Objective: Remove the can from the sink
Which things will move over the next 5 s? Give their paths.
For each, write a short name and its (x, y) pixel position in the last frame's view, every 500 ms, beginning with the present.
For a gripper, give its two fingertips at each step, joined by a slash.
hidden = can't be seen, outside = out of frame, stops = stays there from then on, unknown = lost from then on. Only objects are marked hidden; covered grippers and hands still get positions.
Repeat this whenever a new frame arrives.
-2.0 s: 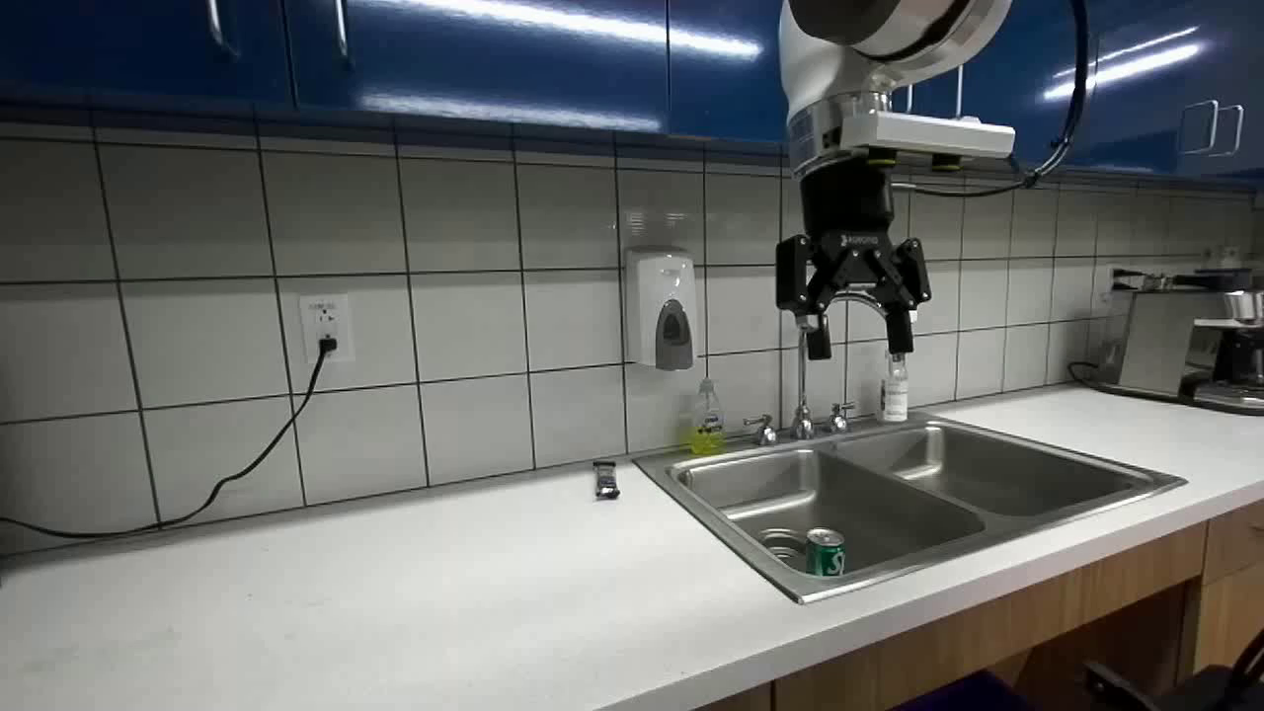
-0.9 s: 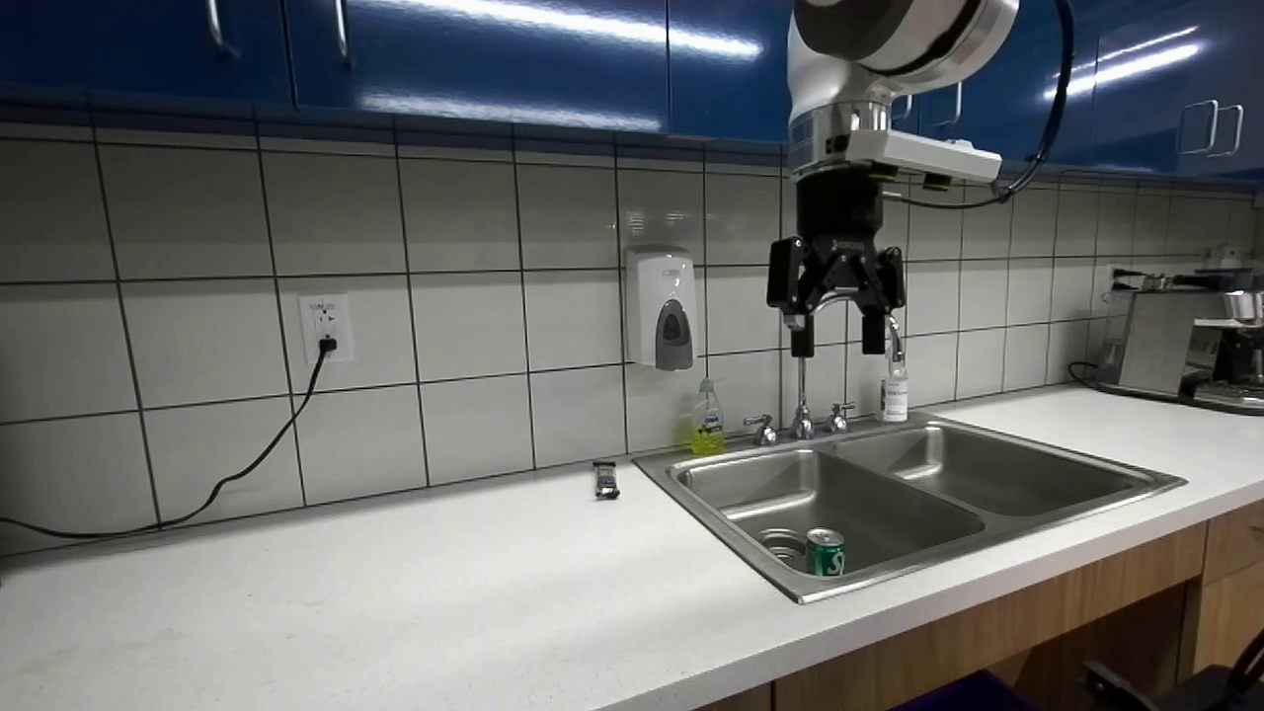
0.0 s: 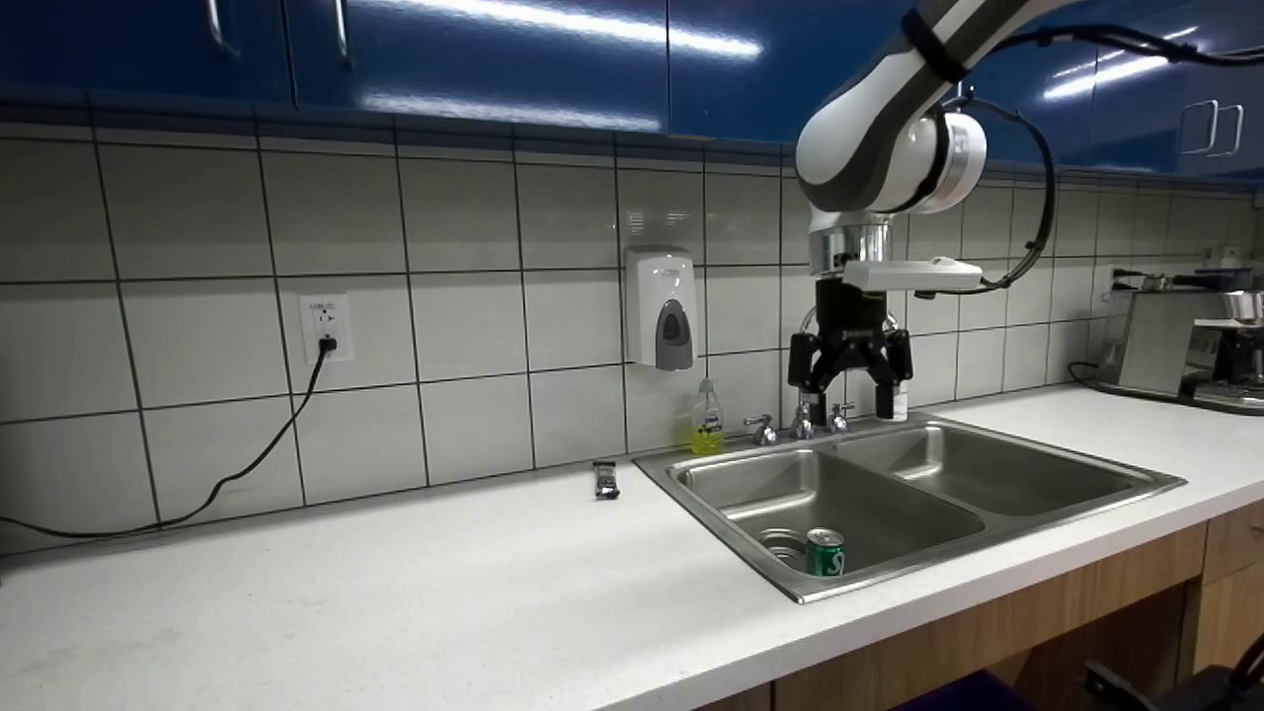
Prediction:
gripper: (880, 417)/(822, 425) (875, 460)/(818, 466) (864, 482)/(812, 489) (857, 500)/(808, 507) (852, 523)/(804, 531) (850, 536)/(802, 544) (852, 542)/(804, 550) (854, 547)/(805, 556) (851, 549)/(803, 557) (850, 556)/(807, 563) (845, 560)/(812, 565)

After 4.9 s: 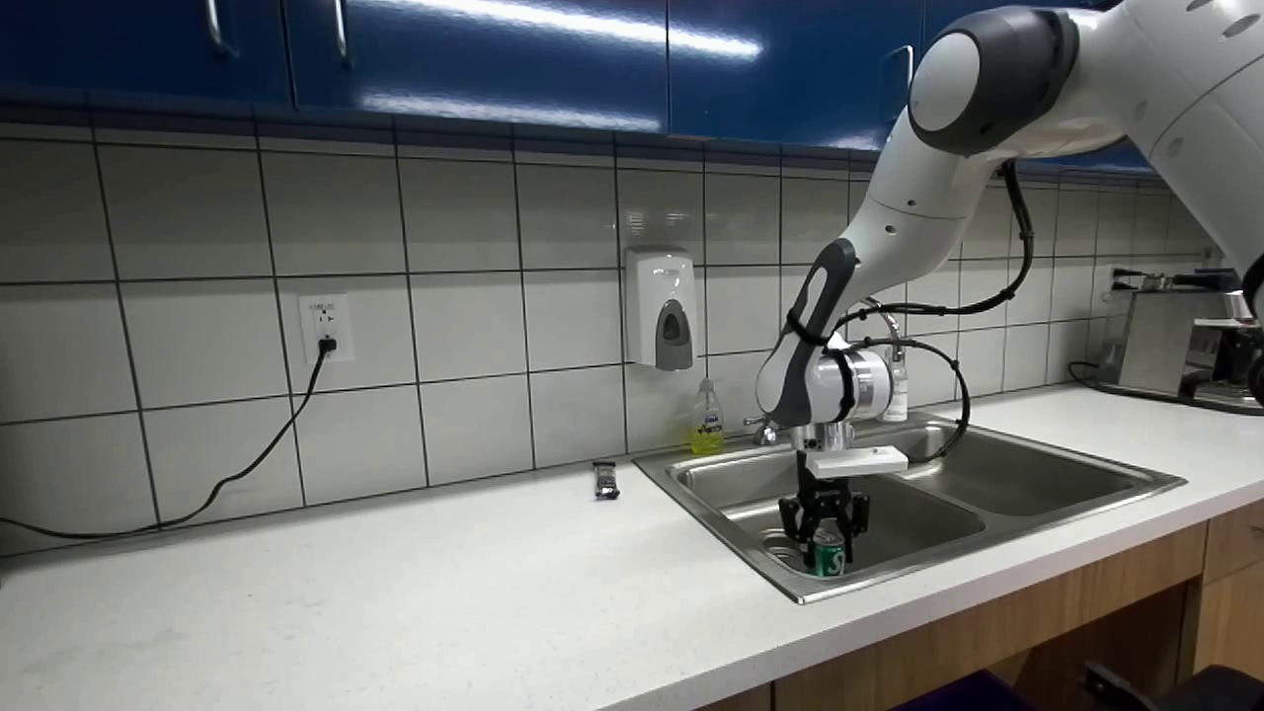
green soda can: (828, 561) (821, 549) (811, 520) (800, 487) (770, 489) (735, 500) (706, 519) (691, 536) (683, 545) stops
gripper: (845, 560)/(812, 565) (839, 550)/(806, 555) (829, 510)/(795, 515) (822, 479)/(787, 484) (796, 465)/(761, 472) (756, 481)/(721, 492) (725, 505)/(690, 518) (711, 518)/(677, 532) (704, 529)/(669, 544) (704, 525)/(660, 543) (698, 502)/(646, 522)

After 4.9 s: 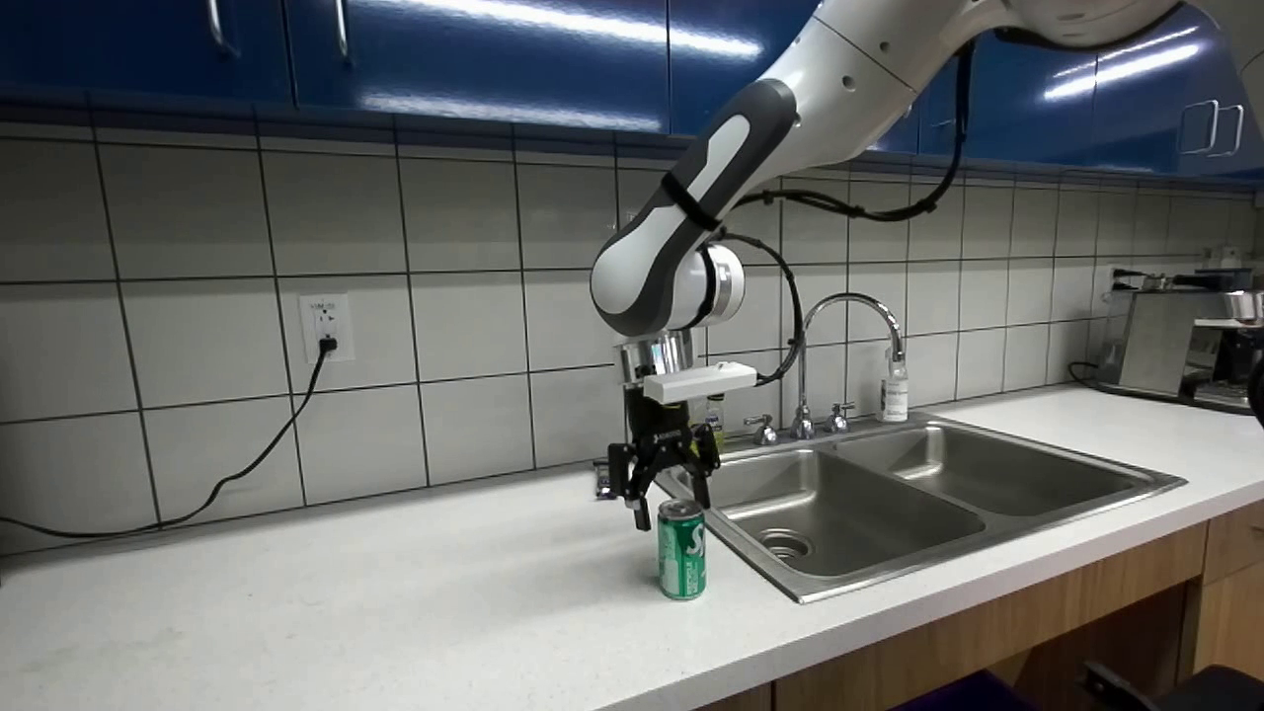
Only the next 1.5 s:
gripper: (699, 506)/(648, 527) (695, 471)/(642, 488) (725, 450)/(670, 465) (794, 435)/(733, 447)

